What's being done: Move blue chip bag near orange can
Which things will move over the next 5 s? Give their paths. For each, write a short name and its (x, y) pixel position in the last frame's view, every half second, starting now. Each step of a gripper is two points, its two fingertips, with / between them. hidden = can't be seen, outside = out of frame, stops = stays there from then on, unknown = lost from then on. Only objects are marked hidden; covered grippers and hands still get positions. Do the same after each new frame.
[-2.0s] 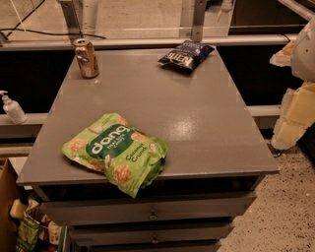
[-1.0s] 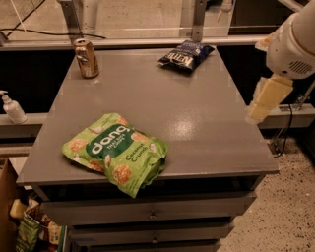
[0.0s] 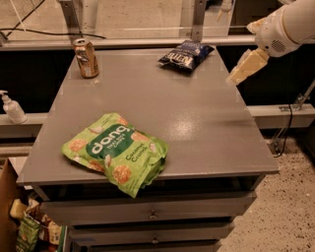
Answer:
robot gripper: (229, 82)/(248, 27) (224, 82)/(245, 28) (211, 80)/(237, 28) (197, 77)/(228, 32) (186, 76)/(217, 39) (178, 76)/(205, 45) (173, 76)/(198, 49) (175, 70)/(194, 50) (177, 63)/(190, 52) (187, 58)/(192, 52) (184, 53)/(189, 48)

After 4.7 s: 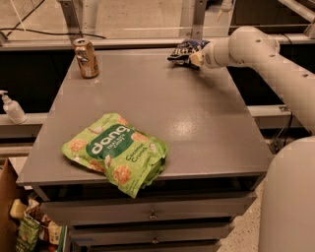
blue chip bag: (190, 53) (178, 51) (163, 47) (145, 43) (128, 47) (113, 58) (105, 66) (101, 70) (102, 72) stops
orange can: (87, 58) (87, 58) (87, 58) (87, 58) (87, 58) (85, 58) (79, 59) (72, 60) stops
robot gripper: (190, 57)/(195, 52) (181, 51)/(186, 47) (167, 45)/(172, 41) (151, 42)/(156, 37) (134, 46)/(140, 40) (118, 56)/(123, 50) (109, 64)/(113, 57) (104, 70)/(108, 63) (104, 76)/(108, 63) (105, 87)/(111, 56) (111, 93)/(121, 44)

